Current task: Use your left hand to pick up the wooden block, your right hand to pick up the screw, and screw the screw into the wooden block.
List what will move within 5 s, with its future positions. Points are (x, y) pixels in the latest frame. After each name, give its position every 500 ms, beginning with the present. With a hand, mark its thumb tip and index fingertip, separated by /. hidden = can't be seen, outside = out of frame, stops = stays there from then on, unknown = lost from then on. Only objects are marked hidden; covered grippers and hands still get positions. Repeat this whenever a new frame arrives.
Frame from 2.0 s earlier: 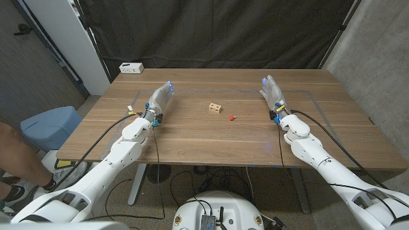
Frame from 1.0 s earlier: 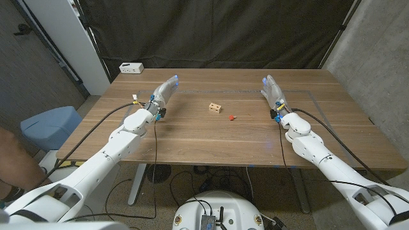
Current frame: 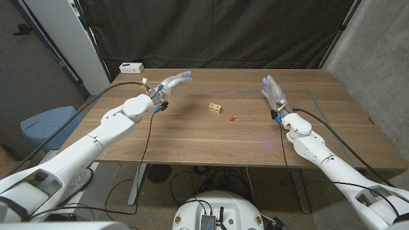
left robot hand: (191, 80)/(189, 73) (196, 82)/(195, 74) (199, 87)/(200, 76) (199, 90)/(205, 78) (202, 92)/(208, 79) (204, 95)/(212, 81) (207, 97)/(215, 84) (209, 100)/(217, 87) (210, 103)/(217, 91) (210, 107)/(217, 95) (211, 109)/(218, 97)

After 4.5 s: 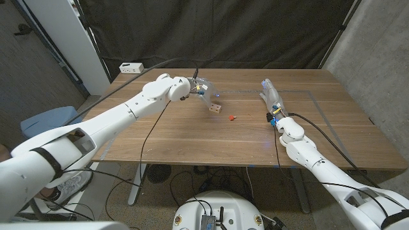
left robot hand: (210, 107)/(217, 95) (211, 109)/(218, 97) (211, 110)/(219, 99) (212, 112)/(219, 102) (213, 112)/(220, 103) (213, 112)/(220, 104) (213, 112)/(220, 104) (213, 112)/(220, 104) (212, 112)/(219, 105) stops

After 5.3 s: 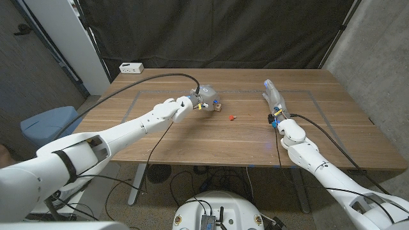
wooden block with holes: (215, 107) (216, 104) (217, 100) (219, 96) (221, 92) (222, 90) (222, 88) (222, 88) (220, 88) (217, 88) (214, 89)
left robot hand: (213, 110)/(217, 102) (213, 107)/(217, 99) (214, 104)/(217, 96) (217, 101)/(219, 92) (220, 97)/(221, 89) (221, 95)/(221, 86) (221, 93)/(221, 84) (221, 92)/(220, 84) (221, 92)/(219, 85) (218, 92)/(215, 86) (216, 93)/(213, 87)
right robot hand: (263, 94)/(265, 83) (262, 92)/(262, 81) (260, 90)/(258, 79) (258, 89)/(253, 79) (249, 81)/(253, 77) (246, 84)/(251, 79) (243, 87)/(249, 80) (242, 90)/(247, 83) (240, 93)/(245, 85) (240, 96)/(243, 87) (239, 99)/(243, 89)

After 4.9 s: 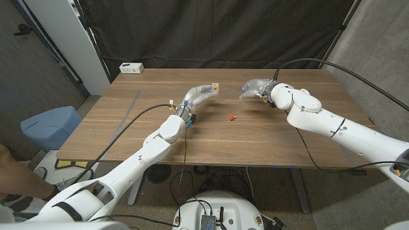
wooden block with holes: (215, 88) (212, 90) (210, 92) (207, 93) (205, 92) (203, 92) (202, 92) stops
left robot hand: (217, 93)/(213, 87) (214, 94)/(211, 89) (212, 96)/(208, 91) (209, 98)/(206, 93) (208, 98)/(204, 93) (206, 97)/(202, 92) (204, 97)/(200, 92) stops
right robot hand: (240, 98)/(243, 89) (239, 100)/(242, 91) (238, 103)/(241, 92) (237, 105)/(239, 94) (235, 107)/(235, 96) (233, 110)/(232, 98) (232, 113)/(229, 101) (232, 115)/(228, 103) (233, 116)/(228, 104) (233, 117)/(228, 106) (233, 119)/(228, 108)

